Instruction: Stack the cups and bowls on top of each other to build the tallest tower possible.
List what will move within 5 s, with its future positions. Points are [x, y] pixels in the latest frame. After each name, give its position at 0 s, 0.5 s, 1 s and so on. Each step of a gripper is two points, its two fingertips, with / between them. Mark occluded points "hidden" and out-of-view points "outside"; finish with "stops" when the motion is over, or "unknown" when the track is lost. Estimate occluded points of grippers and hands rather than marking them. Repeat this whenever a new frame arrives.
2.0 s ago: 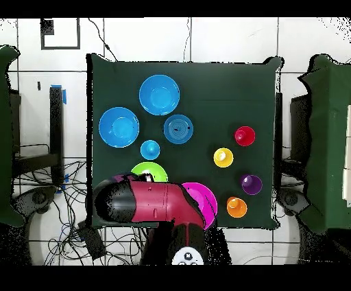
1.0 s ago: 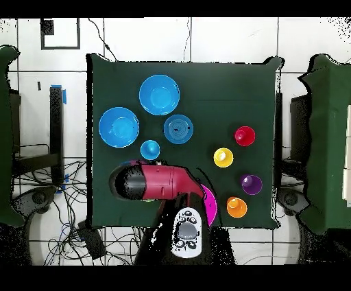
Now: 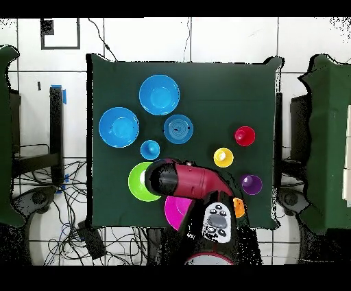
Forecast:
gripper: [175, 165]/[185, 164] [185, 165]/[196, 165] [184, 166]/[194, 166] [176, 164]/[187, 163] [175, 156]/[186, 155] [181, 153]/[192, 152] [185, 153]/[196, 153] [186, 156]/[197, 155] stops

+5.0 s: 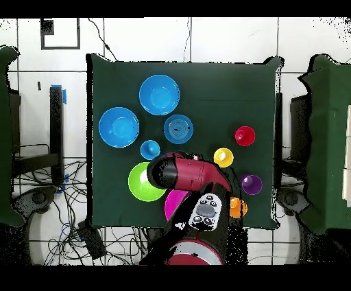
gripper: [186, 157]/[197, 156] [189, 159]/[199, 158] [196, 155]/[207, 156] [206, 151]/[216, 151] [209, 151]/[219, 152] [212, 156]/[222, 156] [214, 159]/[223, 160] [219, 162]/[228, 163] [217, 161]/[227, 162] [213, 161]/[223, 162] [205, 159]/[215, 160]

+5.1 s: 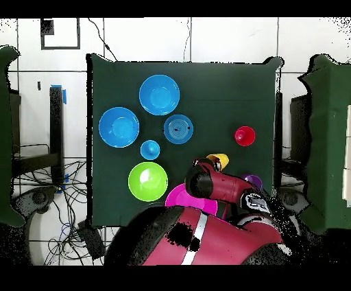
yellow cup: [218, 162] [217, 161] [220, 158] [217, 158] [211, 158] [201, 154] [191, 147] [184, 139] [179, 135] [180, 136] [181, 139]
gripper: [205, 159]/[214, 160] [205, 158]/[212, 159] [210, 155]/[210, 155] [209, 155]/[209, 155] [205, 155]/[205, 155] [193, 157]/[193, 157] [183, 148]/[183, 148] [175, 140]/[175, 140] [172, 135]/[172, 135] [173, 138]/[173, 138] [174, 142]/[174, 142]

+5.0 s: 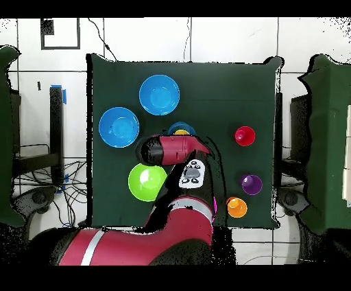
yellow cup: [181, 139] [180, 136] [177, 133] [175, 131] [174, 132] [175, 132] [175, 133] stops
gripper: [174, 141]/[174, 141] [172, 136]/[172, 136] [168, 133]/[168, 133] [167, 132]/[167, 132] [167, 132]/[167, 132] [168, 132]/[168, 132] [168, 133]/[168, 133] [168, 133]/[168, 133] [168, 135]/[173, 134] [169, 136]/[179, 136] [169, 135]/[179, 135]

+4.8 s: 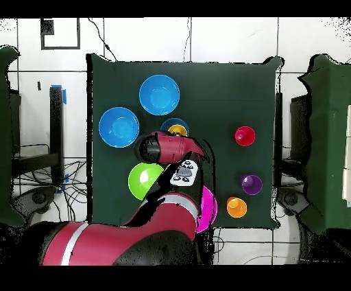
translucent blue cup: [175, 132] [175, 132] [175, 132] [173, 133] [172, 133] [170, 134] stops
gripper: [170, 136]/[179, 136] [169, 134]/[178, 135] [166, 134]/[175, 135] [165, 137]/[174, 138] [163, 137]/[172, 138] [160, 136]/[170, 137] [158, 136]/[168, 137] [158, 136]/[168, 137] [158, 137]/[168, 137] [155, 135]/[166, 135] [155, 135]/[166, 135]

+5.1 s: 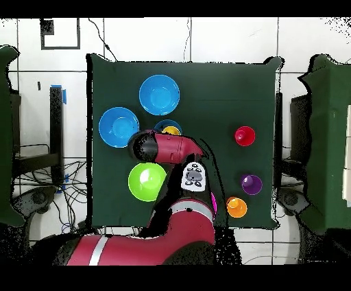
gripper: [156, 135]/[166, 136] [156, 136]/[166, 136] [155, 136]/[165, 136] [152, 136]/[162, 136] [151, 136]/[161, 136] [150, 135]/[160, 136] [148, 135]/[158, 136] [149, 139]/[159, 139] [151, 140]/[162, 140] [154, 138]/[165, 139] [159, 137]/[169, 138]

